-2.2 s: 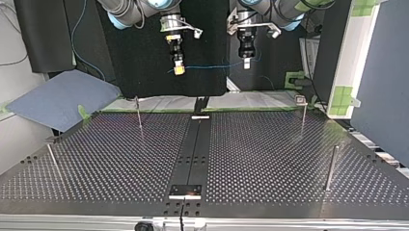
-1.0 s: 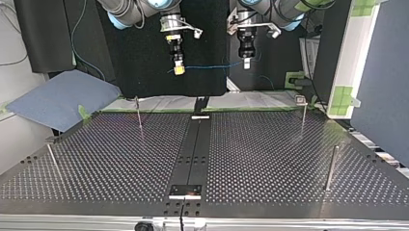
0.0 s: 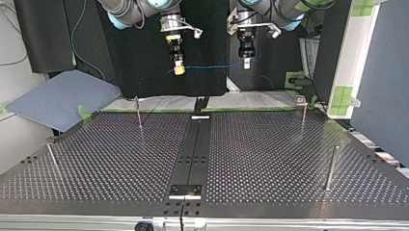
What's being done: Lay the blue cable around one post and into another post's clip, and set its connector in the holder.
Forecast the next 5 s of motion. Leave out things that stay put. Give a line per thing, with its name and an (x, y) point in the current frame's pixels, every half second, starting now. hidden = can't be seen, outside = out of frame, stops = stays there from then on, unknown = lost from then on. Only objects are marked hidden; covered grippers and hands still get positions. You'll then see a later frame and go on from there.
blue cable: (230, 66) (230, 66) (230, 66) (230, 66) (230, 66) (230, 66) (231, 67) (232, 70) (234, 72) (230, 80) (225, 89)
robot's left gripper: (246, 67) (246, 67) (246, 67) (246, 67) (246, 68) (247, 67) (247, 67) (247, 67) (247, 79) (252, 93) (257, 98)
robot's right gripper: (180, 70) (180, 70) (180, 70) (180, 70) (180, 70) (180, 70) (184, 69) (196, 61) (194, 66) (175, 69) (160, 83)

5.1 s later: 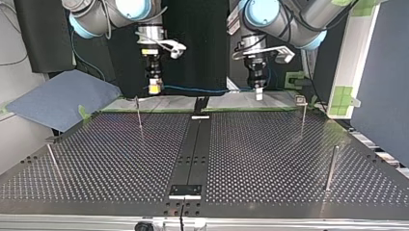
blue cable: (224, 91) (236, 96) (251, 99) (270, 101) (277, 114) (287, 128) (299, 142) (307, 154) (303, 168) (291, 170) (282, 168)
robot's left gripper: (259, 99) (272, 102) (292, 108) (312, 120) (333, 131) (353, 148) (380, 158) (396, 170) (381, 177) (369, 175) (349, 172)
robot's right gripper: (156, 89) (166, 97) (195, 92) (218, 93) (222, 108) (223, 125) (225, 142) (229, 155) (223, 171) (212, 172) (203, 164)

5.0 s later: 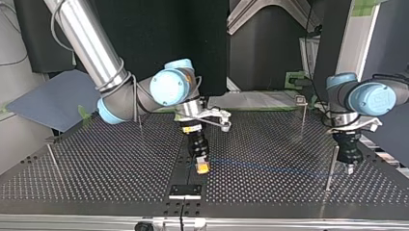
blue cable: (282, 168) (275, 164) (273, 161) (265, 161) (256, 159) (249, 154) (248, 147) (249, 139) (248, 131) (245, 124) (244, 118)
robot's left gripper: (349, 172) (340, 166) (335, 168) (328, 166) (336, 162) stops
robot's right gripper: (203, 164) (198, 152) (193, 145) (172, 142) (151, 136) (126, 128) (108, 108) (97, 96) (96, 75) (92, 56) (95, 36)

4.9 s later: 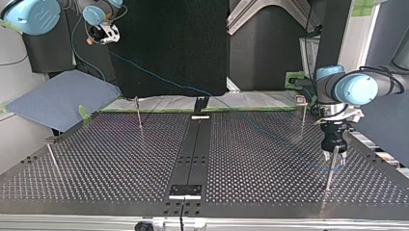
blue cable: (244, 118) (245, 119) (246, 120) (247, 121) (253, 120) (257, 121) (258, 124) stops
robot's left gripper: (335, 161) (335, 161) (334, 161) (334, 161) (332, 161) (333, 153) (326, 147) (326, 144) (328, 137) (335, 125) (355, 137)
robot's right gripper: (94, 40) (96, 38) (92, 47) (91, 48) (97, 63) (97, 75) (95, 78) stops

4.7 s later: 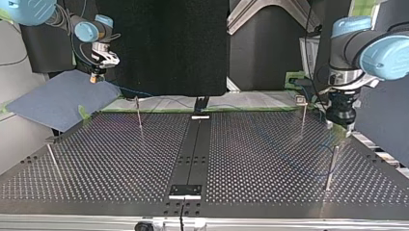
robot's left gripper: (339, 131) (362, 142) (349, 151) (330, 144) (329, 139) (332, 139) (339, 126) (354, 121) (368, 117) stops

